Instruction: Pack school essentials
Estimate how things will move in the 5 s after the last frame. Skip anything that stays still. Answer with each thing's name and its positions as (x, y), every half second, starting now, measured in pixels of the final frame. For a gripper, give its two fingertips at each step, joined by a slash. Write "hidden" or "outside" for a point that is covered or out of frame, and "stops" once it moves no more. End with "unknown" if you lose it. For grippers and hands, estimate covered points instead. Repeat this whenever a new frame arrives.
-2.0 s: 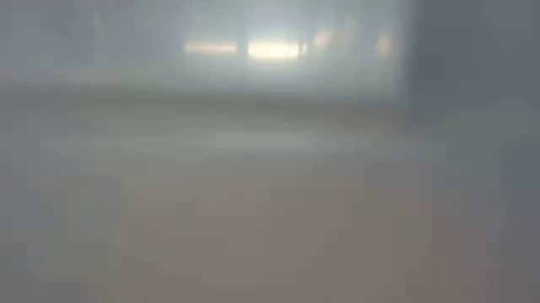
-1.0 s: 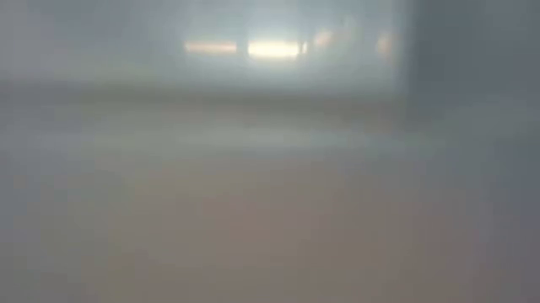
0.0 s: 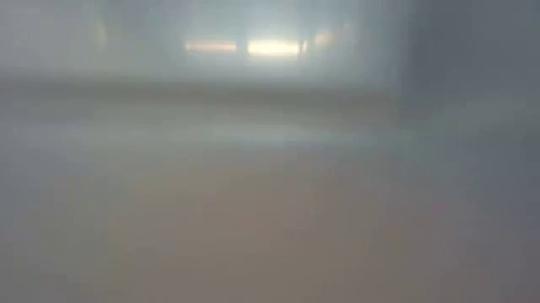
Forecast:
robot's left gripper: (163, 30)/(163, 30) (163, 30)/(163, 30) (178, 16)/(178, 16) outside outside outside outside outside outside outside outside
robot's right gripper: (369, 82)/(364, 95) (385, 103)/(388, 115) (419, 152)/(425, 158) (437, 184)/(440, 184) (449, 203)/(448, 201) (453, 209)/(450, 209) (449, 210)/(448, 210) (446, 206)/(446, 206) (403, 173)/(404, 174) (352, 114)/(352, 116) (333, 50)/(334, 54)

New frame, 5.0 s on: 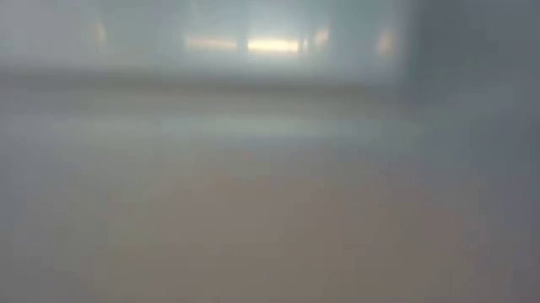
translucent plastic box: (270, 154) (270, 153) (270, 152) (270, 151) (270, 157) (270, 156) (270, 156) (273, 154) (284, 153) (294, 153) (300, 158)
robot's right gripper: (333, 50)/(334, 54) outside outside (262, 15)/(262, 27) (264, 65)/(262, 76) (271, 69)/(268, 82) (273, 68)/(268, 81) (262, 110)/(257, 120) (251, 102)/(245, 112) (282, 152)/(274, 159) (284, 153)/(270, 165)

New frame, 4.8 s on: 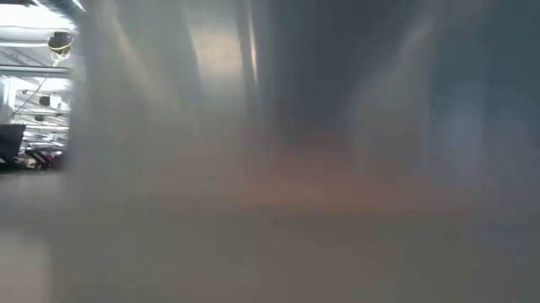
translucent plastic box: (304, 153) (294, 165) (303, 178) stops
robot's left gripper: outside outside outside outside outside (181, 14)/(181, 14) (156, 27)/(156, 27) (165, 53)/(165, 53) (175, 50)/(175, 50) stops
robot's right gripper: (285, 154)/(276, 161) (290, 149)/(270, 165) (300, 57)/(293, 70) (317, 11)/(314, 19) outside (305, 34)/(303, 41) (362, 96)/(358, 102) (365, 139)/(359, 143) (350, 175)/(342, 179) (352, 209)/(345, 210) (346, 213)/(345, 213)

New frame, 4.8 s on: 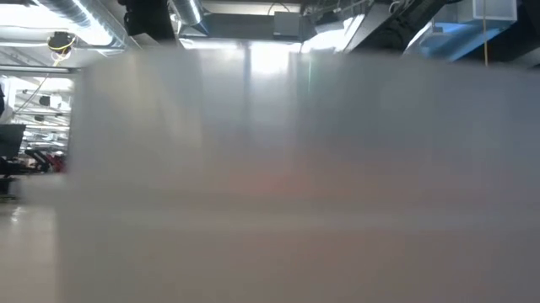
translucent plastic box: (303, 178) (303, 178) (303, 178) (303, 178) (303, 178) (303, 178) (303, 178) (310, 184) (327, 199) (340, 210) (335, 210)
orange-handled scissors: hidden hidden hidden hidden hidden (392, 21) (440, 17) hidden hidden hidden hidden
robot's left gripper: (175, 50)/(175, 50) (175, 50)/(175, 50) (175, 50)/(175, 50) (175, 50)/(175, 50) (179, 50)/(179, 50) (201, 33)/(201, 33) (215, 5)/(215, 5) outside outside outside outside
robot's right gripper: (349, 213)/(346, 213) (344, 213)/(344, 213) (335, 205)/(334, 205) (336, 166)/(335, 167) (357, 93)/(356, 94) (402, 46)/(398, 50) (448, 99)/(442, 103) (478, 152)/(468, 155) (515, 187)/(502, 189) (442, 214)/(434, 213) (373, 200)/(369, 198)

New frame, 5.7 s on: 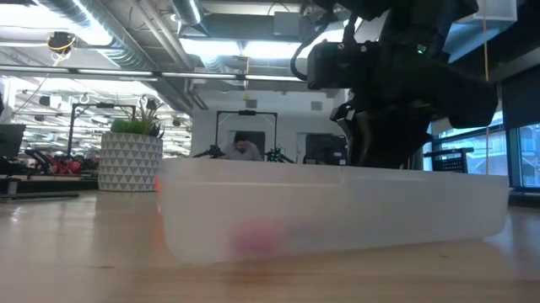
robot's right gripper: (354, 199)/(347, 195) (358, 174)/(349, 173) (315, 96)/(312, 103) (314, 18)/(311, 29) outside/(321, 2) outside/(322, 1) outside/(326, 0) outside outside stops

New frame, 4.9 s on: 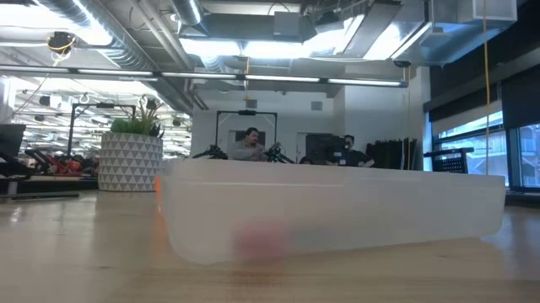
robot's left gripper: outside outside outside outside outside outside outside outside outside outside (104, 63)/(103, 1)

